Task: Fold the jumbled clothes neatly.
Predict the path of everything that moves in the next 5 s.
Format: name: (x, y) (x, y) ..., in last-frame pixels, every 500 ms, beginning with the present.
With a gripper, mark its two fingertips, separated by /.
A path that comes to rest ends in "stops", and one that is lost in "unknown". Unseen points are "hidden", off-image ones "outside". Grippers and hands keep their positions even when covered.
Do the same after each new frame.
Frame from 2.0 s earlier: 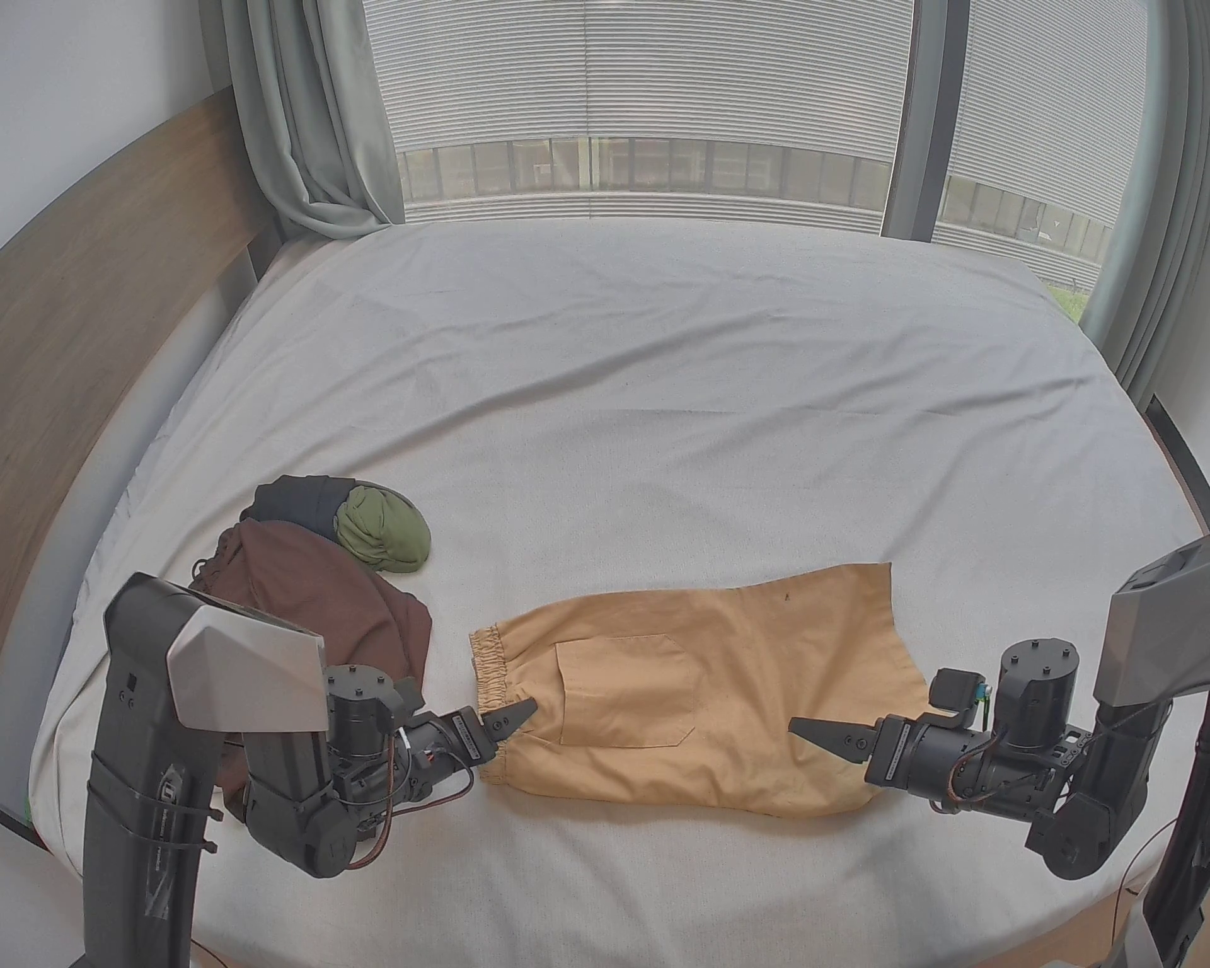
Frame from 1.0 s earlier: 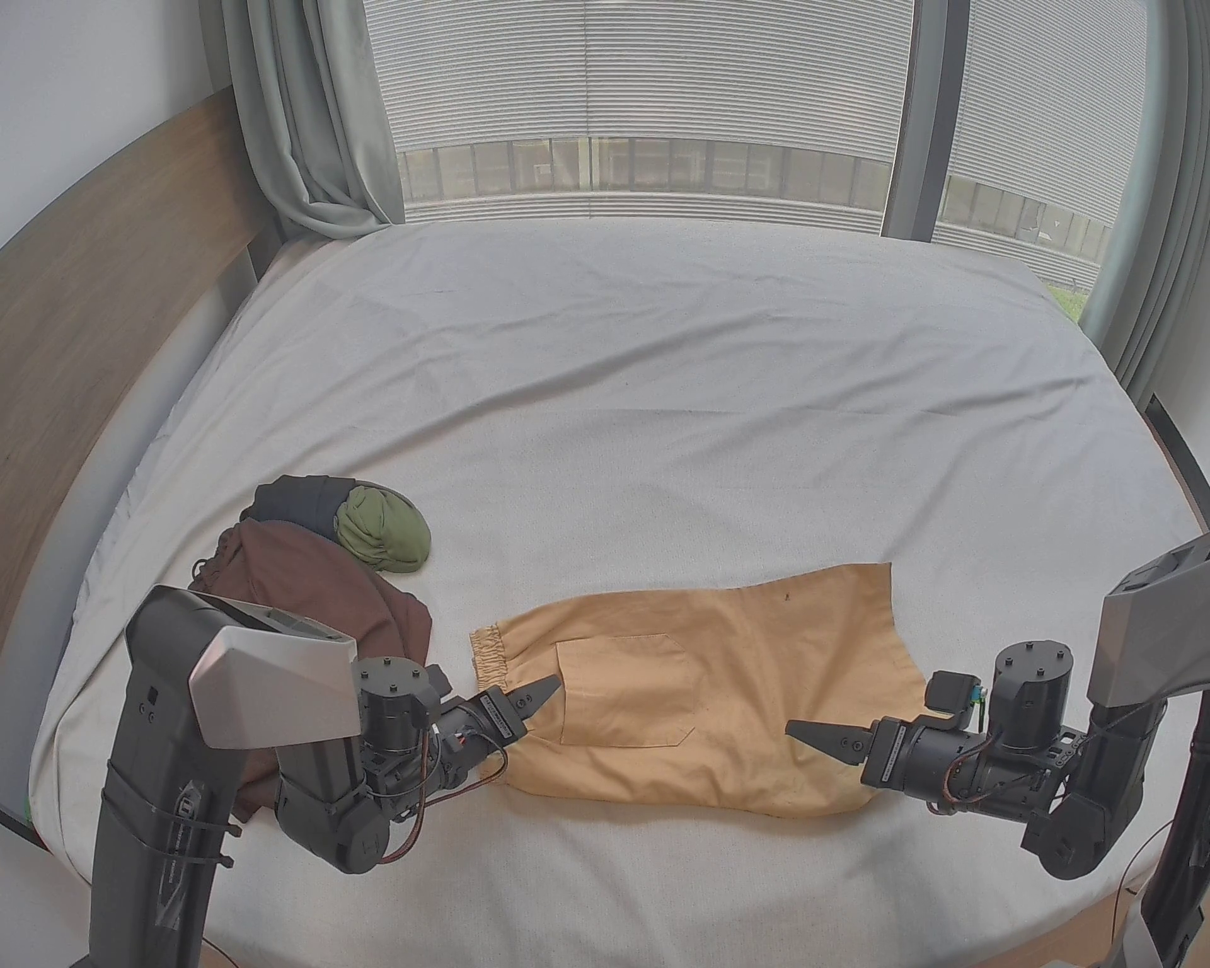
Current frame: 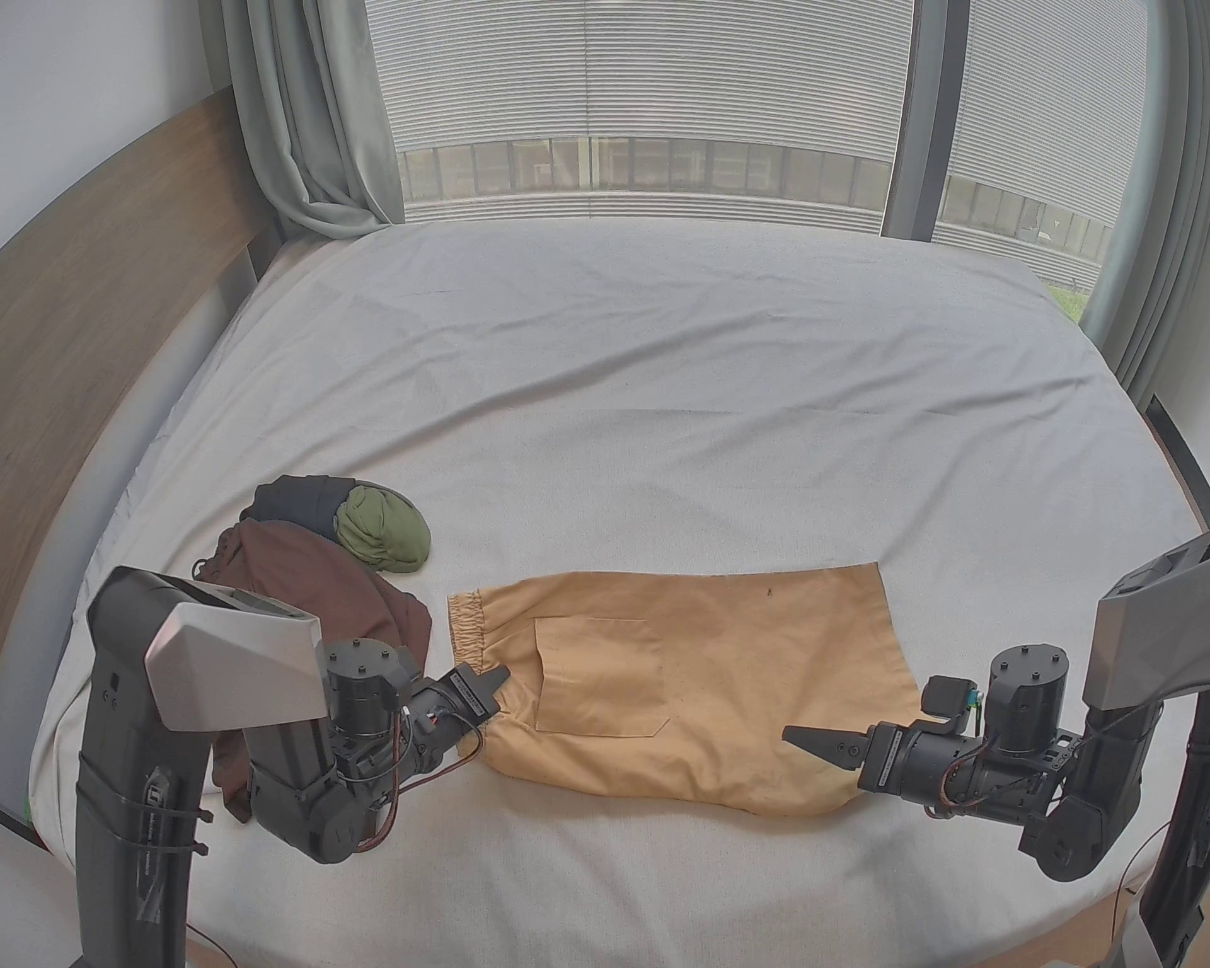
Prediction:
tan shorts: (688, 686) (671, 671) (630, 676) (597, 681) (593, 683) (589, 686) (617, 675) (648, 676) (664, 682) (669, 685) (674, 688)
robot's left gripper: (497, 673)/(504, 668) (474, 638)/(480, 633) (437, 643)/(443, 638) (386, 654)/(393, 650) (355, 649)/(361, 645) (400, 666)/(407, 662) (477, 597)/(486, 593) (563, 593)/(573, 589) (620, 611)/(629, 608) (679, 626)/(689, 622) (688, 640)/(698, 636)
robot's right gripper: (789, 727)/(842, 739) (791, 725)/(843, 737) (788, 724)/(841, 736) (786, 728)/(839, 740) (783, 734)/(837, 745) (780, 736)/(834, 748) (780, 734)/(834, 746) (783, 721)/(836, 734) (789, 703)/(840, 719) (800, 684)/(850, 702) (801, 680)/(850, 699)

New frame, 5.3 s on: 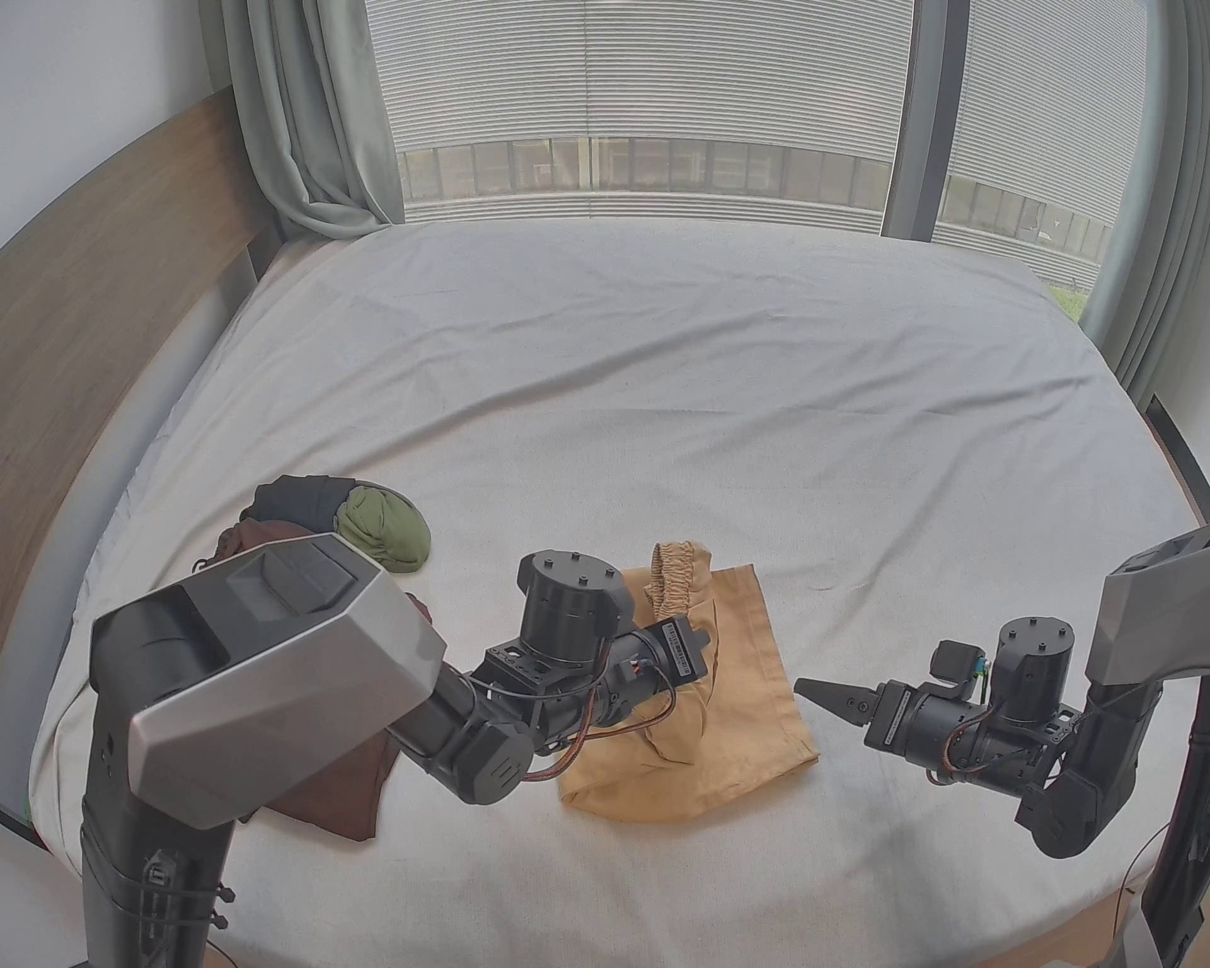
tan shorts: (677, 690) (679, 694) (679, 694) (679, 694) (679, 694) (679, 694) (679, 694) (678, 694) (678, 694) (677, 694) (668, 656)
robot's left gripper: (694, 637)/(704, 633) (656, 643)/(736, 613) (595, 651)/(677, 623) (463, 615)/(535, 582) (361, 599)/(415, 566) (323, 623)/(389, 653) (309, 621)/(378, 671) (328, 668)/(394, 715) stops
robot's right gripper: (801, 681)/(851, 699) (801, 682)/(850, 700) (795, 692)/(845, 709) (782, 703)/(834, 717) (776, 716)/(829, 728) (776, 726)/(830, 738) (771, 737)/(825, 752) (746, 727)/(799, 746) (732, 722)/(783, 740) (748, 734)/(758, 737) (732, 699)/(741, 703)

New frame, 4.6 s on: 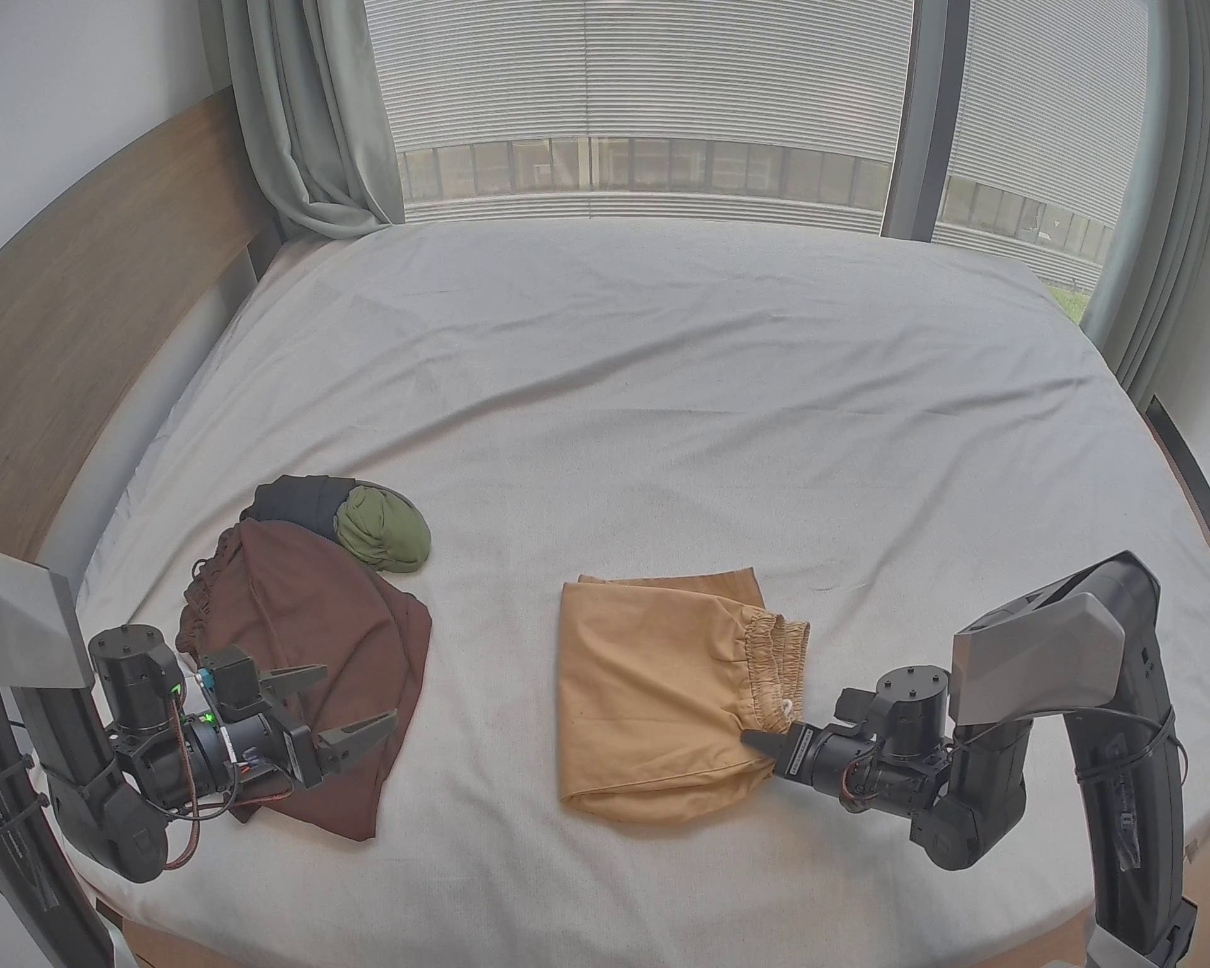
tan shorts: (677, 694) (666, 647) (655, 599) (645, 552) (635, 478) (628, 488) (626, 437) (635, 471) (647, 525) (653, 548) (655, 550)
robot's right gripper: (747, 732)/(756, 735) (729, 684)/(738, 687) (720, 578)/(728, 582) (703, 492)/(710, 497) (687, 422)/(695, 429) (670, 435)/(677, 441) (672, 380)/(680, 387) (678, 451)/(686, 456) (709, 549)/(716, 554) (710, 566)/(733, 577) (746, 526)/(793, 542)

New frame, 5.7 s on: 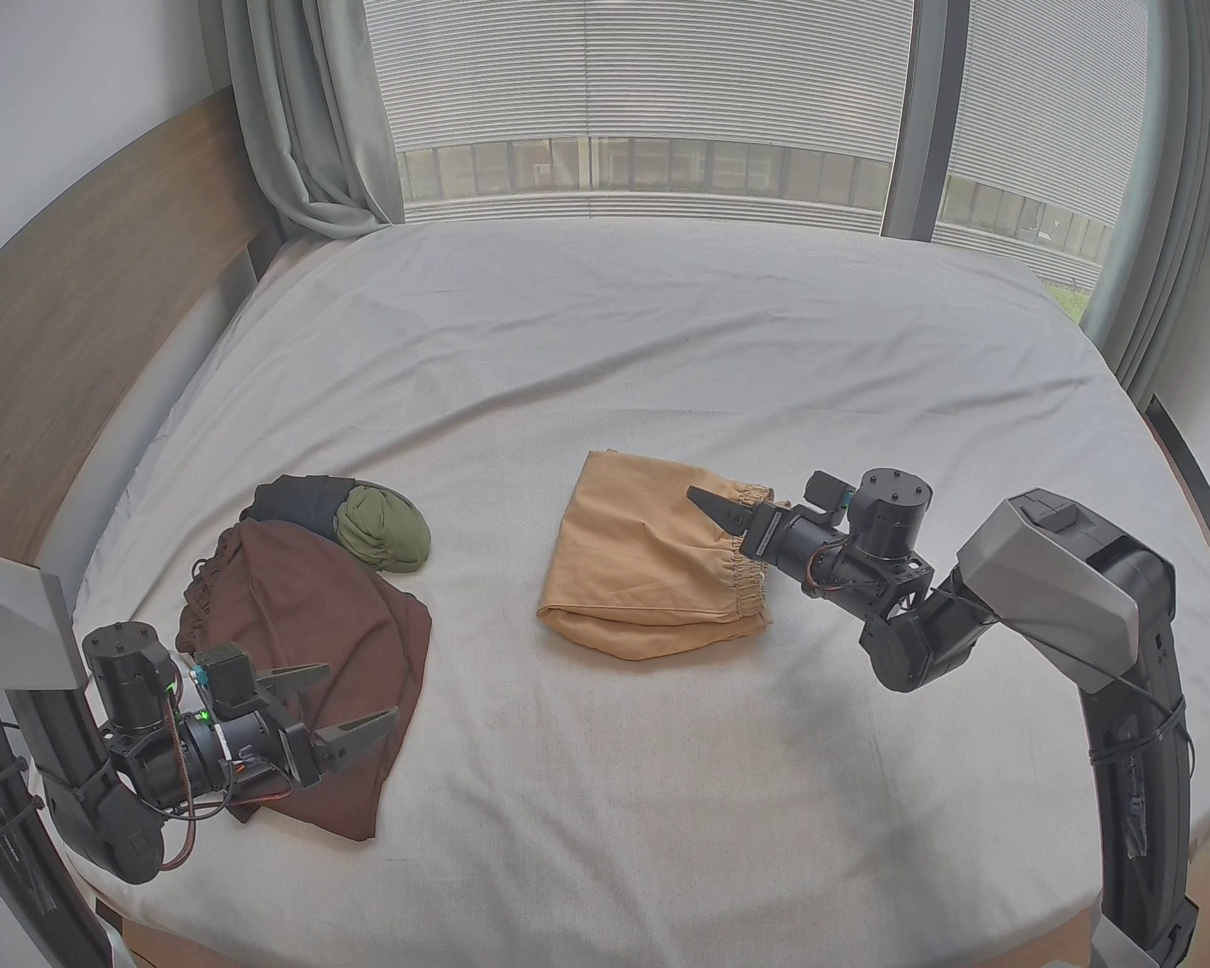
robot's left gripper: (328, 667)/(392, 711) (328, 667)/(391, 710) (339, 660)/(398, 688) (362, 638)/(416, 687) (334, 723)/(394, 823) (220, 809)/(279, 942) (178, 868)/outside (104, 820)/(184, 906) (62, 803)/(144, 862) (51, 809)/(134, 854) (51, 809)/(133, 854)
robot's right gripper: (693, 489)/(744, 504) (691, 541)/(743, 552) (703, 513)/(757, 526) (819, 515)/(881, 517) (1022, 555)/(1070, 546) (1133, 629)/(1170, 602) (1133, 809)/(1176, 747) (1171, 776)/outside (1159, 791)/outside stops

